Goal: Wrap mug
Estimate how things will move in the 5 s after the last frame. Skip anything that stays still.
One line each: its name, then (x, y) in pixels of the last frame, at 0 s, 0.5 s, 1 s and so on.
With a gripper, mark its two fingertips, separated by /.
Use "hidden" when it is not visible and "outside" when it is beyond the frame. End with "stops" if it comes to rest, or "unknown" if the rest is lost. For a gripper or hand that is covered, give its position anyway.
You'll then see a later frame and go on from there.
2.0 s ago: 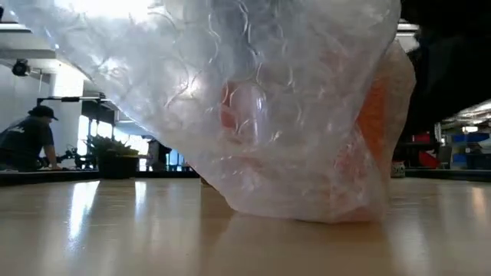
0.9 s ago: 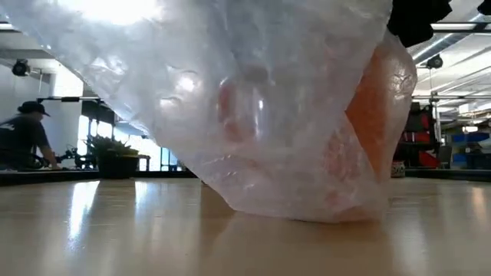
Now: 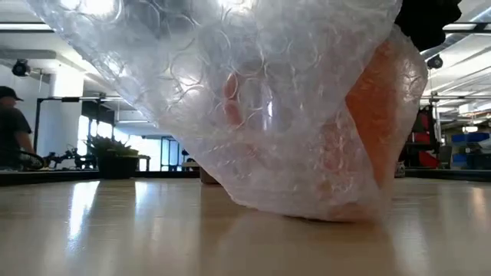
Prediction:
orange and white mug: (321, 132) (333, 127) (325, 130) (335, 128) (330, 129) (328, 129) (331, 130) (340, 129) (345, 129) (347, 128) (353, 126)
clear bubble wrap sheet: (262, 92) (316, 96) (285, 96) (311, 96) (308, 98) (309, 98) (301, 96) (313, 98) (324, 98) (331, 100) (346, 103)
left gripper: outside (338, 15)/(322, 8) outside (345, 15)/(330, 8) (339, 15)/(324, 8) (344, 17)/(331, 9) (307, 15)/(295, 8) (322, 15)/(311, 8) (338, 19)/(326, 12) (353, 22)/(341, 15) (374, 31)/(360, 24)
right gripper: (364, 61)/(380, 50) (372, 57)/(387, 46) (361, 57)/(376, 46) (367, 51)/(382, 40) (362, 50)/(377, 38) (361, 50)/(376, 38) (368, 50)/(384, 38) (372, 50)/(387, 38) (376, 50)/(391, 38) (379, 51)/(394, 40) (386, 53)/(401, 41)

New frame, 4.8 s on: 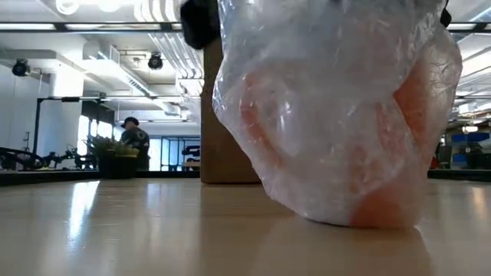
orange and white mug: (350, 126) (358, 125) (377, 123) (394, 122) (400, 122) (404, 123) (403, 123) (402, 123) (403, 123) (405, 123) (407, 123)
clear bubble wrap sheet: (341, 103) (354, 103) (376, 106) (392, 107) (398, 108) (402, 109) (402, 110) (402, 111) (403, 112) (405, 110) (407, 111)
left gripper: (376, 27)/(364, 19) (370, 38)/(353, 30) (375, 49)/(356, 41) (382, 55)/(364, 47) (385, 56)/(368, 48) (387, 57)/(370, 49) stops
right gripper: (384, 54)/(399, 42) (389, 51)/(404, 39) (400, 50)/(416, 38) (409, 50)/(424, 38) (412, 50)/(427, 38) (414, 50)/(430, 38) (414, 50)/(431, 38) (414, 50)/(432, 38) (415, 48)/(435, 38) (417, 42)/(441, 34) (416, 43)/(443, 35)

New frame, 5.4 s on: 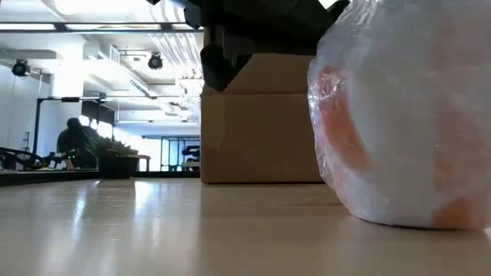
orange and white mug: (414, 123) (427, 124) (437, 125) (443, 125) (446, 126) (446, 125) (445, 124) (443, 124) (442, 125) (449, 123) (460, 122)
clear bubble wrap sheet: (413, 112) (425, 115) (434, 117) (436, 119) (438, 120) (433, 121) (431, 122) (429, 122) (427, 123) (432, 121) (443, 119)
left gripper: (387, 55)/(372, 48) (390, 53)/(375, 46) (397, 52)/(383, 44) (412, 50)/(397, 43) (419, 50)/(404, 43) (420, 52)/(404, 44) (419, 52)/(403, 44) (392, 47)/(376, 41) (358, 47)/(344, 48) (363, 59)/(354, 65) (392, 68)/(380, 72)
right gripper: (422, 46)/(449, 38) (432, 51)/(458, 43) (438, 49)/(465, 42) (440, 39)/(467, 31) (443, 34)/(470, 27) (447, 41)/(474, 34) (453, 30)/(478, 22) (455, 34)/(480, 27) (451, 51)/(478, 43) (452, 51)/(478, 44) (458, 45)/(483, 38)

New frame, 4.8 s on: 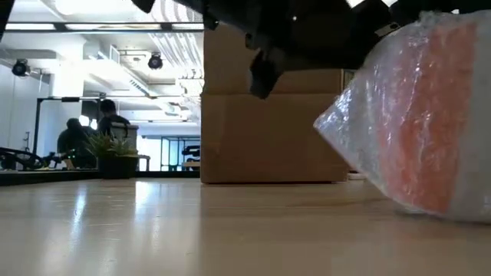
orange and white mug: (456, 121) (466, 122) (467, 122) (464, 120) (463, 119) (448, 138) (445, 147) (424, 132) (404, 117) (402, 108) (430, 111)
clear bubble wrap sheet: (440, 119) (447, 120) (450, 121) (451, 119) (454, 119) (410, 124) (405, 134) (398, 120) (391, 106) (398, 99) (427, 102)
left gripper: (391, 65)/(380, 67) (394, 73)/(380, 78) (401, 75)/(386, 79) (412, 71)/(396, 74) (422, 71)/(407, 72) (387, 77)/(368, 83) (387, 77)/(368, 83) (398, 58)/(377, 60) (408, 38)/(386, 37) (418, 27)/(395, 24) (426, 27)/(406, 25)
right gripper: (456, 50)/(482, 42) (459, 39)/(484, 31) (459, 38)/(484, 30) (458, 43)/(483, 35) (456, 46)/(482, 38) (453, 23)/(480, 15) (453, 32)/(480, 27) (459, 58)/(483, 86) (464, 84)/(487, 145) (469, 91)/(489, 159) (470, 70)/(489, 105)

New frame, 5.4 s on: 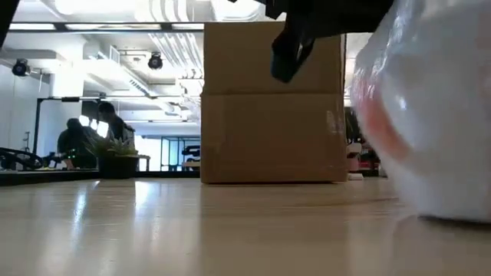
orange and white mug: (453, 113) (454, 118) (455, 123) (456, 124) (457, 124) (458, 122) (458, 122) (458, 122) (468, 120) (471, 123) (471, 123)
clear bubble wrap sheet: (450, 103) (451, 108) (452, 113) (453, 113) (454, 112) (456, 110) (456, 110) (457, 109) (466, 107) stops
left gripper: (433, 27)/(414, 27) (390, 27)/(375, 32) (346, 27)/(335, 37) (395, 33)/(379, 38) (440, 39)/(423, 40) (446, 45)/(430, 45) (449, 46)/(431, 46) (448, 43)/(431, 43) (448, 42)/(431, 42) (436, 19)/(420, 41) (445, 31)/(427, 40)
right gripper: (472, 54)/(489, 61) (468, 59)/(488, 60) (465, 64)/(487, 58) (462, 65)/(485, 57) (463, 53)/(485, 45) (466, 45)/(487, 38) (465, 55)/(487, 48) (468, 40)/(488, 33) (464, 65)/(487, 57) (472, 34)/(489, 27) (468, 61)/(488, 54)

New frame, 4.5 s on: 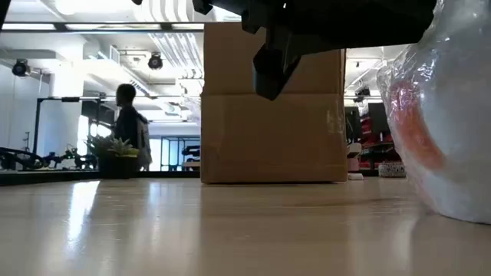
orange and white mug: (471, 123) (471, 123) (472, 122) (474, 120) (474, 120) (476, 119) (430, 38) hidden (281, 20) hidden hidden
clear bubble wrap sheet: (468, 109) (468, 109) (471, 108) (473, 106) (473, 106) (475, 106) (428, 34) hidden (278, 17) hidden hidden
left gripper: (436, 19)/(420, 41) (445, 31)/(427, 40) (447, 30)/(429, 37) (451, 25)/(434, 31) (453, 22)/(437, 29) (453, 23)/(437, 29) outside outside outside (195, 8)/(190, 12) (195, 9)/(190, 15)
right gripper: (472, 34)/(489, 27) (468, 61)/(488, 54) (469, 60)/(489, 53) (472, 52)/(489, 44) (475, 41)/(489, 34) (476, 46)/(489, 38) outside outside (275, 32)/(288, 35) (276, 81)/(292, 84) (269, 77)/(295, 81)

